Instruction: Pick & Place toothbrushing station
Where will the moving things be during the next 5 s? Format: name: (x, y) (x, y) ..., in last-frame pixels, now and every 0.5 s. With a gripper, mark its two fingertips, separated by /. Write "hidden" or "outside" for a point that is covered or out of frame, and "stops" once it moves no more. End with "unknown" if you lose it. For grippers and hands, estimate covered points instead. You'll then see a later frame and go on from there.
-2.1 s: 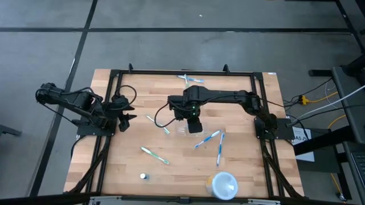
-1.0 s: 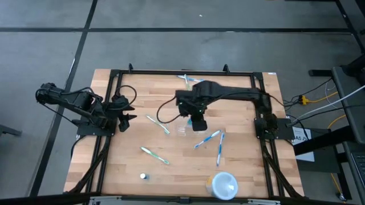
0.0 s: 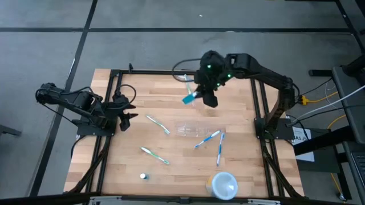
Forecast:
small teal bottle with white cap: (190, 98) (191, 106) (193, 114) (194, 121) hidden hidden hidden hidden hidden hidden hidden
robot's right gripper: (196, 99)/(196, 95) (200, 105)/(200, 102) (199, 118)/(198, 114) (197, 123)/(197, 120) (195, 120)/(195, 116) (195, 122)/(194, 119) (192, 123)/(192, 120) (192, 124)/(192, 121) (192, 126)/(192, 122) stops

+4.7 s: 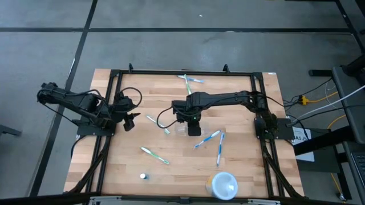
robot's left gripper: (138, 107)/(141, 114) (138, 106)/(141, 113) (138, 106)/(141, 112) (138, 106)/(141, 113) (138, 106)/(140, 113) (136, 122)/(138, 127) (135, 160)/(135, 167) (141, 163)/(139, 168) (142, 165)/(137, 173) (146, 173)/(142, 182) (146, 172)/(142, 181)
robot's right gripper: (192, 127)/(192, 124) (192, 126)/(192, 123) (192, 125)/(192, 122) (193, 128)/(193, 121) (194, 124)/(195, 117) (199, 118)/(200, 111) (217, 134)/(217, 125) (232, 142)/(230, 132) (231, 142)/(231, 131) (235, 145)/(235, 134) (235, 145)/(235, 135)

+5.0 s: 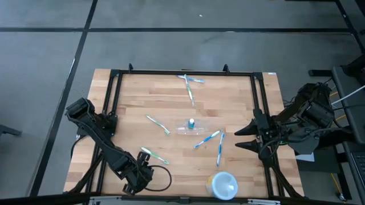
robot's left gripper: (146, 172)/(142, 181) (145, 173)/(142, 180) (146, 172)/(143, 180) (145, 173)/(143, 180) (145, 174)/(143, 180) (146, 175)/(144, 180) (144, 171)/(142, 175) (157, 140)/(157, 144) (177, 117)/(178, 120) (187, 122)/(188, 125) (191, 121)/(192, 124)
robot's right gripper: (235, 145)/(235, 135) (235, 145)/(235, 135) (235, 145)/(235, 135) (235, 145)/(235, 135) (235, 145)/(235, 135) (235, 145)/(235, 135) (235, 146)/(235, 136) (243, 156)/(242, 145) (253, 162)/(251, 151) (257, 165)/(254, 154) (260, 167)/(256, 156)

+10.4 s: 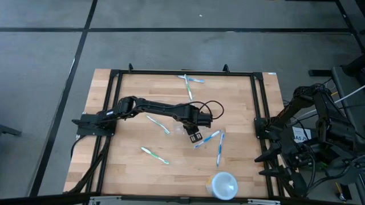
robot's left gripper: (191, 127)/(193, 130) (191, 127)/(192, 132) (192, 126)/(193, 131) (193, 119)/(194, 123) (186, 115)/(186, 115) (185, 119)/(185, 119) (187, 121)/(187, 121) (187, 120)/(187, 120) (165, 107)/(165, 107) (153, 132)/(154, 137) (157, 150)/(156, 156)
robot's right gripper: (259, 173)/(255, 161) (259, 173)/(255, 161) (258, 172)/(254, 160) (258, 170)/(254, 159) (258, 170)/(254, 159) (258, 171)/(254, 159) (258, 171)/(254, 159) (258, 170)/(254, 158) (258, 170)/(254, 158) (257, 166)/(253, 154) (257, 142)/(256, 131)

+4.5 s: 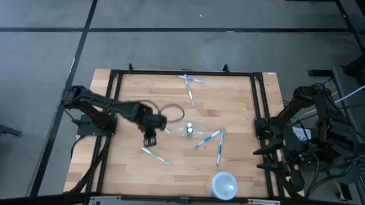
green and white toothbrush: (155, 155) (155, 155) (155, 155) (154, 155) (154, 155) (167, 141) (181, 124) (185, 110) (180, 106) (177, 109) (179, 115)
robot's left gripper: (153, 132)/(154, 137) (157, 150)/(156, 156) (163, 156)/(161, 162) (163, 158)/(161, 162) (163, 158)/(163, 158) (173, 148)/(173, 148) (185, 121)/(185, 121) (188, 103)/(188, 103) (181, 102)/(181, 102) (178, 105)/(178, 105) (182, 111)/(182, 111)
robot's right gripper: (257, 166)/(253, 154) (257, 142)/(256, 131) (256, 137)/(256, 127) (256, 138)/(255, 128) (257, 137)/(256, 127) (255, 134)/(255, 124) (254, 134)/(254, 123) (254, 134)/(254, 123) (253, 132)/(254, 122) (250, 130)/(250, 121) (248, 132)/(249, 122)

